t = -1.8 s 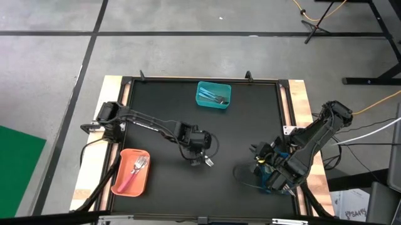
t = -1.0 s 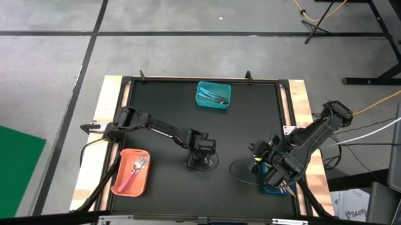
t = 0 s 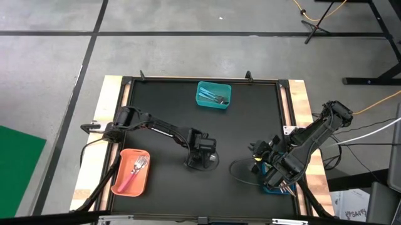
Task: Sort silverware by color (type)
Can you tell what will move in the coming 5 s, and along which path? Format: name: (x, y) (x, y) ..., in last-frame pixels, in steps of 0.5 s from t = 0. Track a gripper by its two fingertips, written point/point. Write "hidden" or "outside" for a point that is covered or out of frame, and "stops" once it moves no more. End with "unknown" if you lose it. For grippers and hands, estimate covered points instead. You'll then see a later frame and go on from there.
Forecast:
pink-handled fork: (198, 153) (197, 155) (186, 156) (170, 159) (155, 163) (140, 168) (133, 171) (131, 172) stops
left gripper: (197, 155)/(199, 151) (197, 157)/(198, 153) (188, 158)/(189, 154) (173, 161)/(174, 157) (158, 165)/(157, 162) (143, 169)/(140, 166) (137, 172)/(133, 168) (137, 174)/(132, 167) (137, 176)/(130, 167) (177, 133)/(176, 124) (164, 124)/(164, 119)
right gripper: (265, 173)/(274, 167) (265, 173)/(274, 167) (264, 173)/(274, 167) (264, 173)/(274, 166) (264, 173)/(274, 166) (264, 173)/(274, 166) (264, 173)/(274, 166) (265, 173)/(275, 166) (265, 173)/(275, 166) (247, 127)/(249, 121) (260, 123)/(261, 118)

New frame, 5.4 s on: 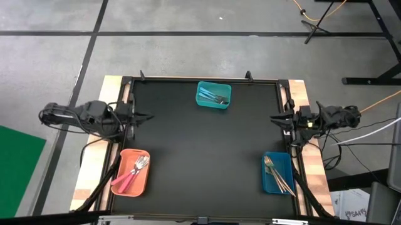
left gripper: (154, 117)/(154, 116) (156, 120)/(156, 119) (157, 124)/(157, 123) stops
right gripper: (270, 121)/(270, 116) (264, 125)/(265, 121) (259, 129)/(259, 125) (253, 134)/(254, 130) (253, 130)/(254, 126) (253, 124)/(253, 120) stops

